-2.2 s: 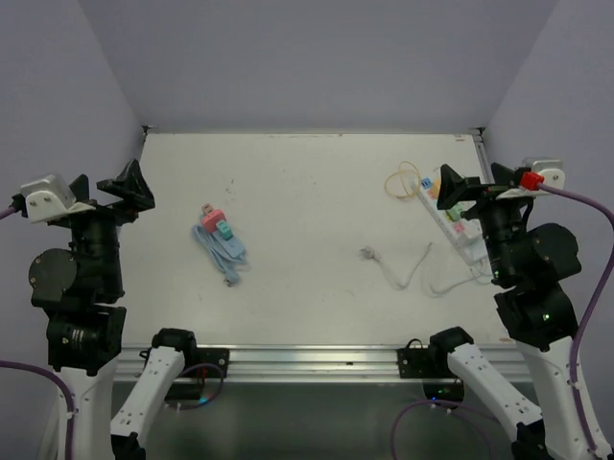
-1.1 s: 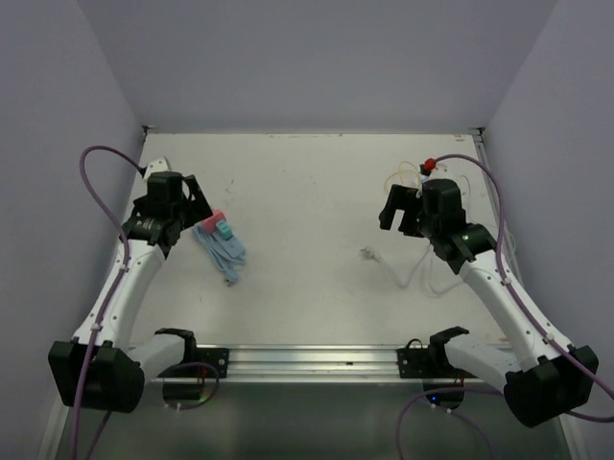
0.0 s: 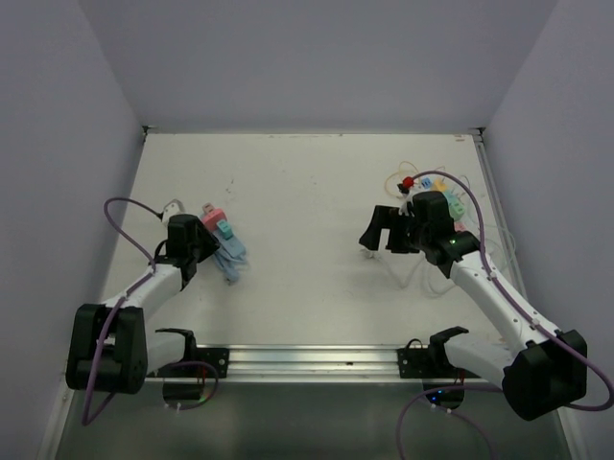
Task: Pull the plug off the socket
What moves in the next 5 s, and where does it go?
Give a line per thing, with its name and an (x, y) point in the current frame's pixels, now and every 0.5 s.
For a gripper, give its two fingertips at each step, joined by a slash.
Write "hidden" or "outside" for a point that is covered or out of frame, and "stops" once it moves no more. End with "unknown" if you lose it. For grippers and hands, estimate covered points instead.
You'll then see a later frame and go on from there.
blue power strip: (224, 235) (257, 231) (310, 240) (319, 244) stops
teal plug: (224, 229) (258, 226) (312, 236) (321, 245) (321, 245) (324, 245) (328, 244) stops
pink plug: (213, 219) (249, 215) (306, 222) (317, 229) (318, 229) (321, 228) (325, 227) stops
brown plug: (208, 210) (246, 204) (306, 211) (317, 218) hidden (321, 218) (326, 218) stops
robot's left gripper: (206, 246)/(216, 239) (238, 236)/(243, 234) (296, 257)/(303, 256) (285, 256)/(308, 252) (273, 260)/(297, 255) (277, 260)/(302, 255) (293, 250)/(317, 246) (295, 225)/(313, 224) (301, 238)/(315, 237) (308, 242)/(321, 241) (310, 240)/(318, 239)
robot's right gripper: (361, 240)/(388, 242) (355, 241)/(381, 241) (341, 244)/(368, 241) (316, 236)/(341, 234) (316, 242)/(330, 241) (324, 242)/(332, 243) stops

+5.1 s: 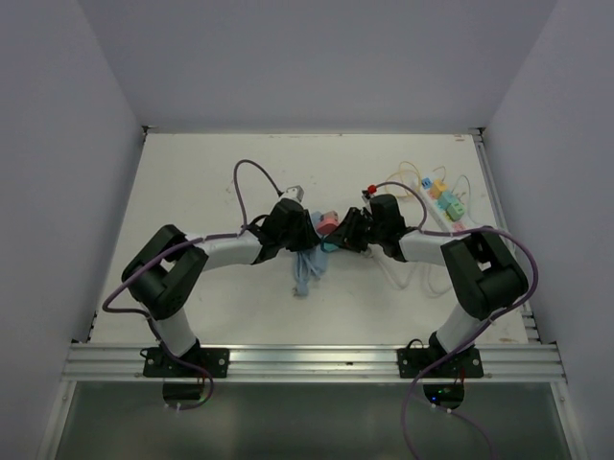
blue power strip: (318, 241) (314, 247) (320, 248) (320, 248) (312, 243) (298, 236) (278, 235) (272, 228) (273, 231) (278, 227) (278, 227)
teal plug: (330, 243) (326, 250) (331, 251) (332, 251) (326, 245) (321, 236) (319, 239) (321, 261) stops
pink plug: (327, 225) (321, 232) (326, 232) (327, 232) (321, 226) (312, 221) (294, 223) (286, 217) (289, 221) stops
brown plug: (329, 217) (324, 222) (330, 223) (331, 222) (325, 217) (313, 211) (293, 213) (285, 206) (288, 209) (292, 205) (292, 205)
robot's left gripper: (309, 241)/(317, 240) (302, 246)/(309, 245) (277, 250)/(277, 250) (270, 251)/(295, 248) (295, 260)/(318, 262) (305, 254)/(310, 254) (272, 257)/(280, 257) (270, 251)/(278, 250) (272, 254)/(280, 254) (275, 250)/(283, 251) (276, 250)/(283, 250)
robot's right gripper: (326, 241)/(332, 244) (323, 247)/(329, 250) (331, 248)/(337, 251) (330, 249)/(336, 252) (321, 241)/(327, 244) (316, 236)/(322, 238) (317, 230)/(322, 233) (315, 261)/(321, 263) (307, 244)/(329, 251) (293, 208)/(314, 214) (286, 214)/(307, 220)

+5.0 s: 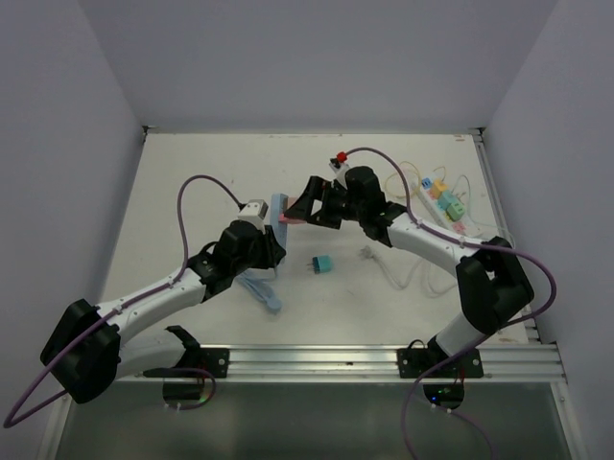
blue power strip: (278, 227) (279, 227) (280, 226) (265, 223) (255, 222) (261, 224) (266, 224) (272, 224) (273, 225) (260, 233) (221, 234)
pink plug: (293, 218) (293, 218) (296, 219) (307, 224) (315, 230) (316, 238) (319, 246) stops
brown plug: (292, 205) (292, 205) (294, 205) (278, 202) (268, 200) (275, 203) (282, 203) (287, 204) (290, 205) (302, 217) (315, 233)
robot's left gripper: (276, 250)/(283, 250) (275, 250)/(283, 250) (275, 248)/(283, 249) (248, 246)/(257, 245) (254, 245)/(262, 244) (259, 248)/(267, 248) (264, 249)/(272, 249) (268, 248)/(276, 249) (267, 248)/(275, 249) (244, 248)/(252, 246) (221, 237)/(229, 234)
robot's right gripper: (286, 214)/(307, 220) (285, 221)/(300, 225) (289, 223)/(304, 226) (303, 227)/(319, 230) (306, 239)/(324, 239) (308, 240)/(329, 237) (300, 227)/(323, 225) (279, 201)/(295, 204) (285, 209)/(290, 210) (300, 222)/(306, 223) (313, 239)/(319, 239)

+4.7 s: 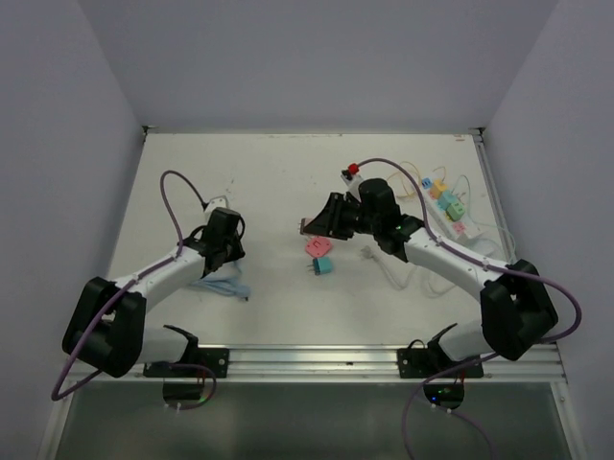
blue power strip: (228, 240) (214, 229) stops
brown plug: (310, 227) (320, 238) (327, 239) (308, 218) stops
white power strip: (450, 221) (450, 221) (450, 221) (450, 221) (450, 221) (450, 221) (450, 221) (450, 221) (427, 214) (389, 216) (386, 217)
white charger plug: (471, 233) (471, 233) (471, 233) hidden hidden (471, 233) (471, 233) (471, 233) (434, 231) (389, 236) (385, 237)
green plug: (456, 211) (456, 211) (456, 211) hidden hidden hidden (456, 211) (455, 211) (428, 204) (390, 208) (387, 209)
robot's left gripper: (229, 251)/(237, 249) (220, 238)/(227, 234) (207, 244)/(230, 228) (176, 235)/(206, 220) (173, 237)/(205, 224) (176, 236)/(208, 224) (179, 235)/(211, 224) (180, 234)/(212, 224) (182, 234)/(214, 225) (185, 234)/(217, 225) (223, 219)/(254, 217)
robot's right gripper: (306, 229)/(312, 230) (316, 241)/(321, 242) (322, 243)/(328, 243) (301, 217)/(307, 218) (307, 213)/(330, 219) (389, 179)/(417, 191) (465, 198)/(489, 221) (476, 215)/(497, 239) (433, 221)/(451, 237) (372, 228)/(394, 242) (391, 215)/(416, 231)

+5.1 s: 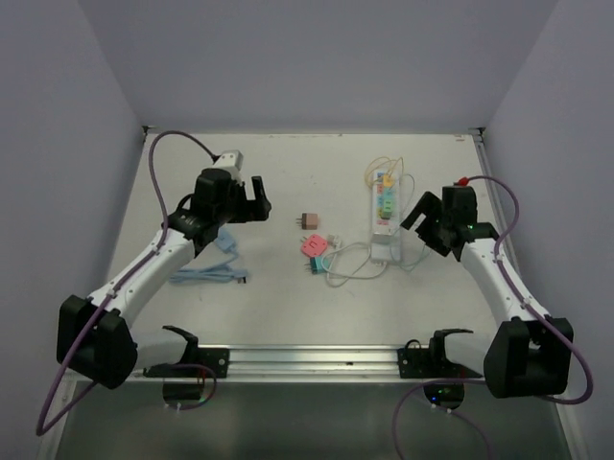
teal plug: (319, 264) (319, 264) (319, 264) (301, 260) (261, 249) hidden (249, 244) stops
pink plug: (314, 245) (314, 245) (314, 245) (314, 245) hidden hidden hidden (268, 231) stops
white power strip: (386, 217) (386, 217) (386, 217) (373, 219) (344, 223) (341, 221) (340, 220) (340, 220) (340, 220) (344, 224) (352, 231)
white charger plug: (385, 237) (385, 237) (385, 237) (368, 237) (329, 238) (324, 234) (323, 233) (323, 233) (323, 233) (326, 236) (332, 244)
green plug: (387, 209) (387, 209) (386, 209) (373, 210) (345, 212) (343, 210) (342, 209) (342, 209) (342, 209) (344, 212) (348, 219)
robot's left gripper: (238, 207)/(270, 206) (329, 202)/(361, 206) (307, 221)/(340, 226) (287, 224)/(320, 228) (286, 223)/(320, 228) (298, 211)/(328, 227) (307, 215)/(332, 234) (306, 223)/(328, 240) (310, 221)/(330, 236) (317, 226)/(332, 236) (325, 238)/(341, 243)
robot's right gripper: (402, 224)/(426, 241) (404, 234)/(426, 252) (395, 203)/(415, 220) (367, 211)/(389, 218) (331, 231)/(353, 233) (343, 224)/(366, 232) (353, 236)/(375, 250) (349, 233)/(370, 247) (349, 235)/(369, 248) (343, 236)/(360, 251) (342, 237)/(357, 252)

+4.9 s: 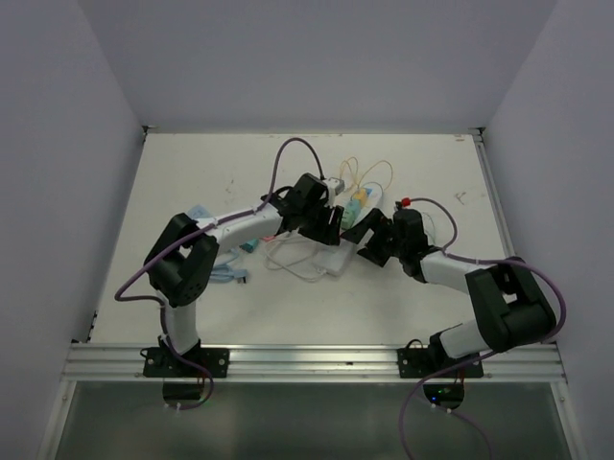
white power strip: (350, 230) (357, 233) (367, 235) (380, 236) (372, 227) (369, 230) (368, 232) (365, 231) (362, 232) (363, 232) (385, 236)
white charger plug: (331, 243) (334, 246) (319, 233) (292, 223) (279, 250) (279, 257) (278, 271) stops
green plug: (348, 218) (349, 221) (359, 225) (369, 229) (362, 222) (358, 226) (355, 228) (353, 228) (350, 228) (345, 227) (320, 218)
robot's left gripper: (322, 236)/(338, 242) (328, 243)/(344, 245) (317, 225)/(331, 225) (282, 218)/(298, 215) (273, 246)/(289, 244) (272, 234)/(298, 229) (309, 227)/(332, 225) (334, 228)/(356, 224) (347, 230)/(356, 228) (343, 229)/(350, 227) (307, 221)/(314, 218)
robot's right gripper: (342, 235)/(358, 251) (345, 242)/(350, 248) (360, 243)/(366, 248) (371, 241)/(379, 244) (367, 243)/(375, 245) (364, 245)/(372, 247) (362, 248)/(370, 249) (359, 246)/(367, 248) (356, 247)/(364, 249) (356, 247)/(364, 248) (374, 248)/(383, 251)

